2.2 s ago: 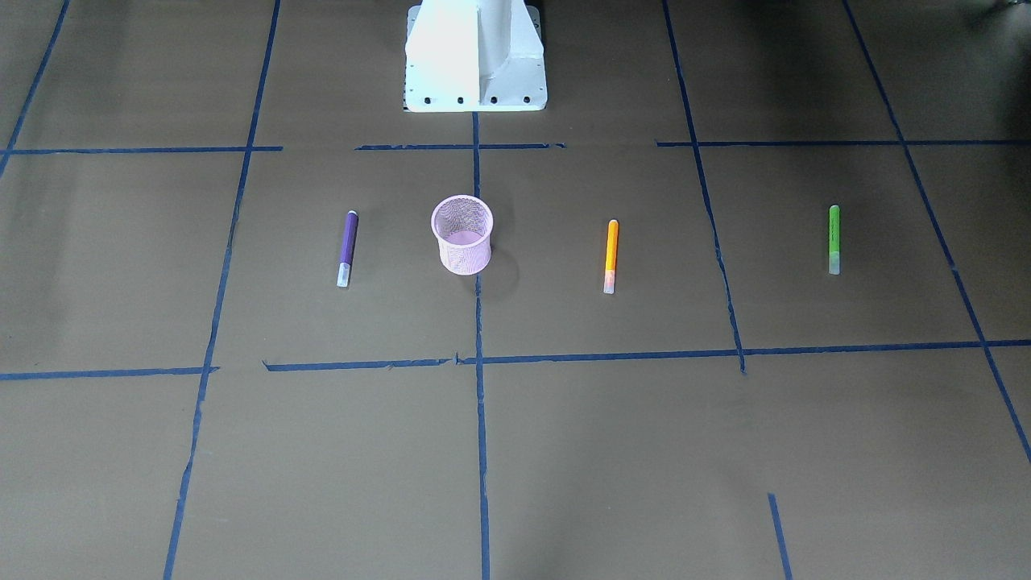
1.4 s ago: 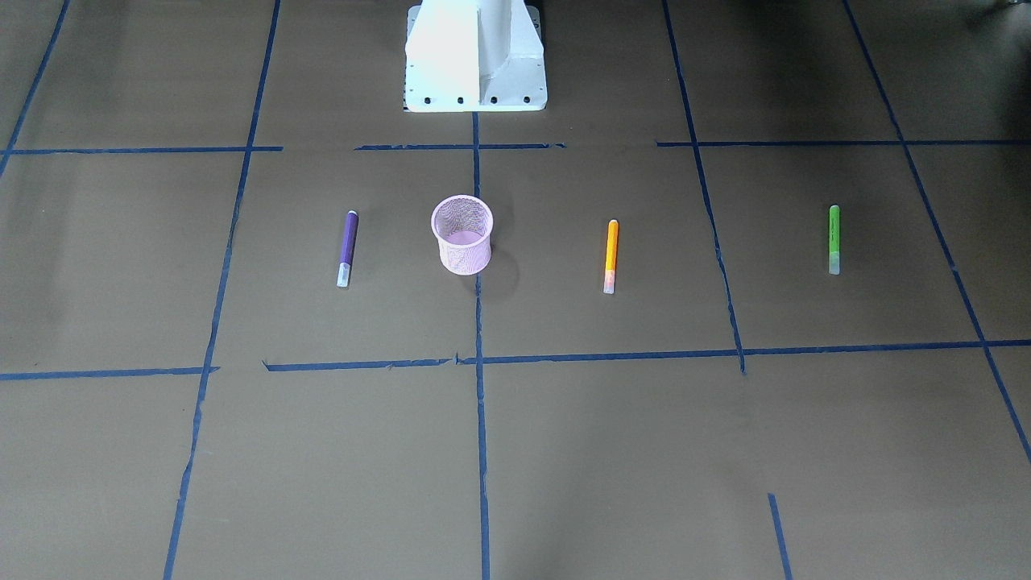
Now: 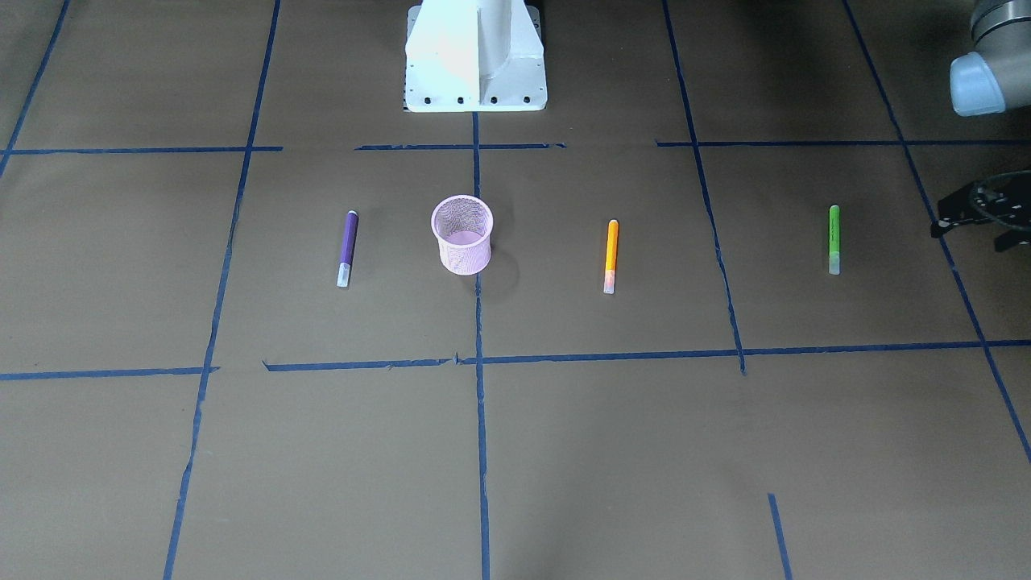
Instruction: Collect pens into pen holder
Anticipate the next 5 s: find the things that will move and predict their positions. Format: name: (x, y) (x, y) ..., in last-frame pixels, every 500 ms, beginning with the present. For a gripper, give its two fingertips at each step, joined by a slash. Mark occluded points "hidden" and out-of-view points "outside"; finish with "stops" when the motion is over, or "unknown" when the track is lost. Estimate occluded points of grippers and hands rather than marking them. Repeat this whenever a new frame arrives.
robot's left gripper: (995, 248)/(936, 235) (903, 253)/(848, 234) (869, 256)/(817, 240) (866, 263)/(816, 247) (864, 264)/(813, 247) (863, 264)/(813, 248) (862, 264)/(812, 248) (861, 265)/(811, 249) (856, 265)/(812, 251) (846, 264)/(816, 254) (837, 261)/(824, 257)

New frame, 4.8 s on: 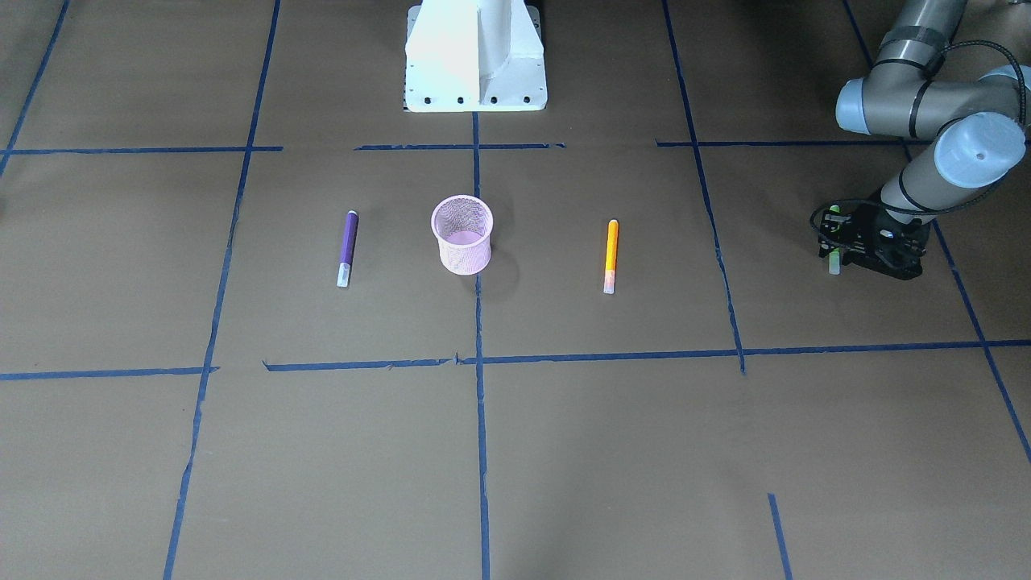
green pen: (834, 240) (815, 248) (795, 257) (775, 265) (680, 266) (569, 237) (471, 207) (472, 217) (474, 226) (474, 232) (469, 233)
robot's left gripper: (842, 263)/(819, 255) (834, 261)/(825, 258) (826, 257)/(817, 254) (782, 285)/(771, 280) (679, 291)/(667, 284) (540, 270)/(529, 263) (461, 224)/(451, 216) (450, 221)/(440, 213) (461, 243)/(451, 236) (465, 253)/(456, 246) (469, 254)/(442, 231)

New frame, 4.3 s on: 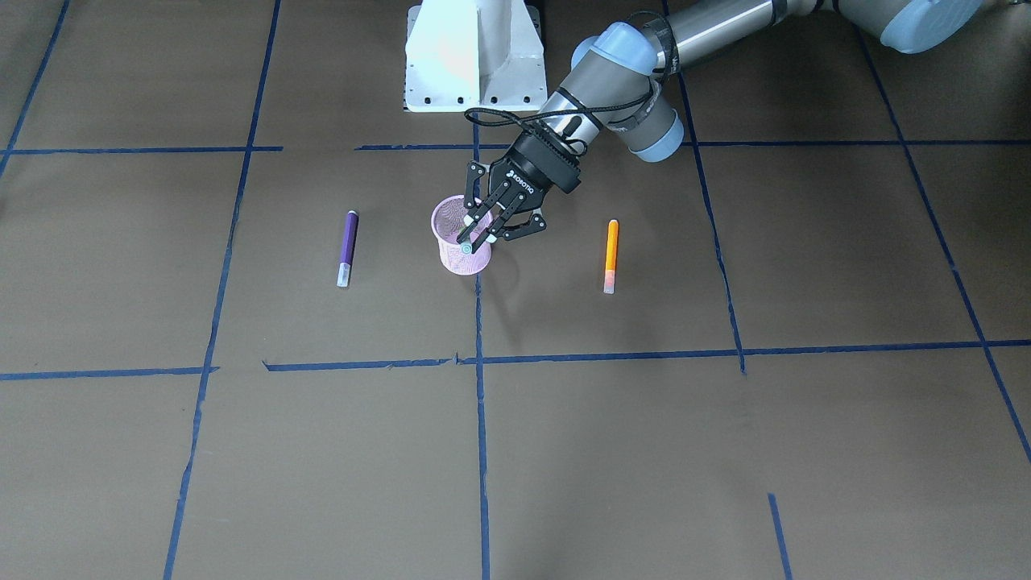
robot's left gripper: (465, 253)/(456, 245) (463, 252)/(450, 241) (484, 254)/(435, 213) (522, 277)/(466, 243) (599, 301)/(540, 277) (629, 301)/(570, 280) (642, 302)/(583, 280) (665, 299)/(608, 280) (679, 288)/(623, 275) (645, 273)/(591, 258) (640, 271)/(590, 253)
robot's right gripper: outside outside outside outside outside outside outside outside outside outside (70, 293)/(56, 299)

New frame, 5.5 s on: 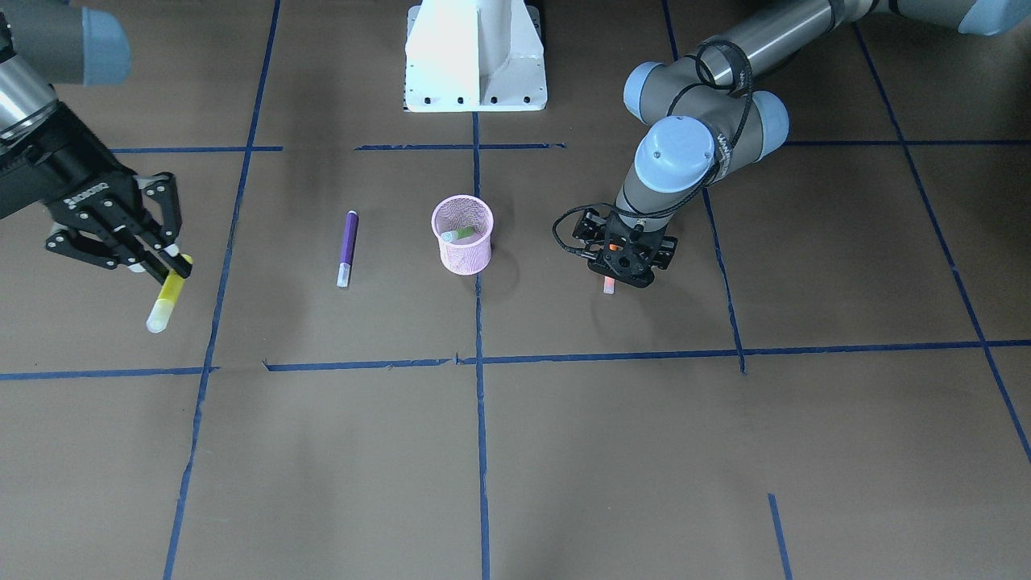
yellow pen: (169, 293) (300, 243) (407, 206) (446, 205) (465, 209) (466, 217) (467, 225) (466, 229) stops
robot's right gripper: (183, 275)/(170, 282) (339, 224)/(325, 231) (420, 200)/(407, 205) (459, 196)/(447, 200) (471, 209)/(460, 212) (471, 223)/(460, 226) (471, 226)/(461, 229) (490, 216)/(452, 228) (495, 200)/(434, 221) (419, 215)/(353, 229) (362, 228)/(295, 238)

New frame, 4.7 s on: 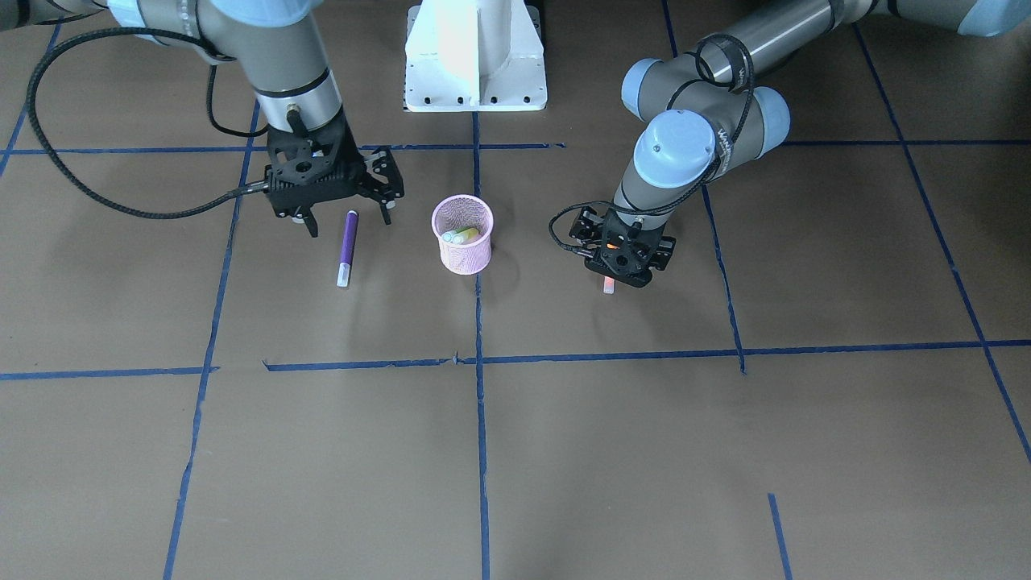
orange pen: (611, 256) (611, 256) (611, 256) (611, 256) (616, 260) (622, 265) (624, 268) (600, 259) (568, 253) (536, 246) (511, 239)
robot's left gripper: (633, 271)/(583, 252) (631, 272)/(589, 256) (624, 271)/(596, 260) (624, 271)/(601, 263) (620, 270)/(608, 266) (623, 275)/(614, 272) (627, 278)/(617, 274) (600, 268)/(589, 265) (566, 260)/(554, 256) (540, 255)/(527, 251) (516, 248)/(504, 244)
robot's right gripper: (391, 221)/(323, 232) (358, 229)/(291, 240) (346, 231)/(278, 241) (343, 232)/(274, 243) (343, 231)/(274, 242) (340, 233)/(271, 243) (346, 242)/(280, 250) (355, 251)/(294, 256) (355, 269)/(297, 268) (364, 272)/(309, 266) (364, 270)/(309, 263)

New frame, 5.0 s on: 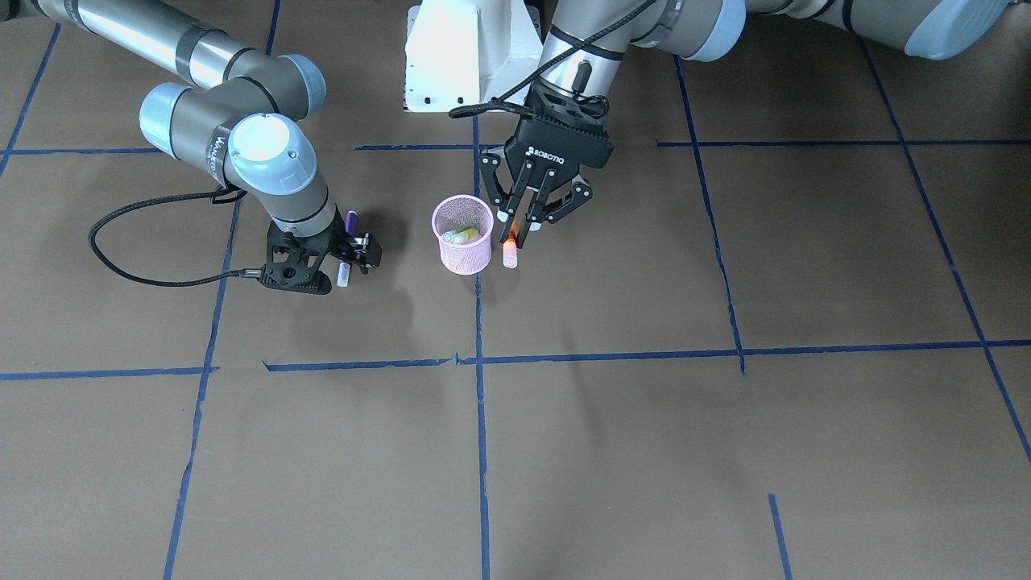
orange pen: (511, 238) (495, 229) (482, 224) (475, 228) (469, 233) stops
robot's left gripper: (515, 248)/(503, 244) (495, 241)/(483, 237) (485, 227)/(474, 222) (477, 231)/(467, 227) (474, 231)/(464, 227) (479, 228)/(446, 212) (498, 230)/(440, 203) (544, 235)/(481, 214) (630, 248)/(565, 233) (742, 260)/(676, 244) (861, 269)/(793, 250)
robot's right gripper: (364, 270)/(309, 262) (371, 262)/(317, 255) (372, 260)/(319, 253) (373, 259)/(320, 252) (374, 258)/(320, 251) (374, 259)/(320, 252) (380, 259)/(327, 254) (381, 259)/(328, 254) (380, 260)/(327, 255) (374, 262)/(332, 258) (358, 262)/(347, 261)

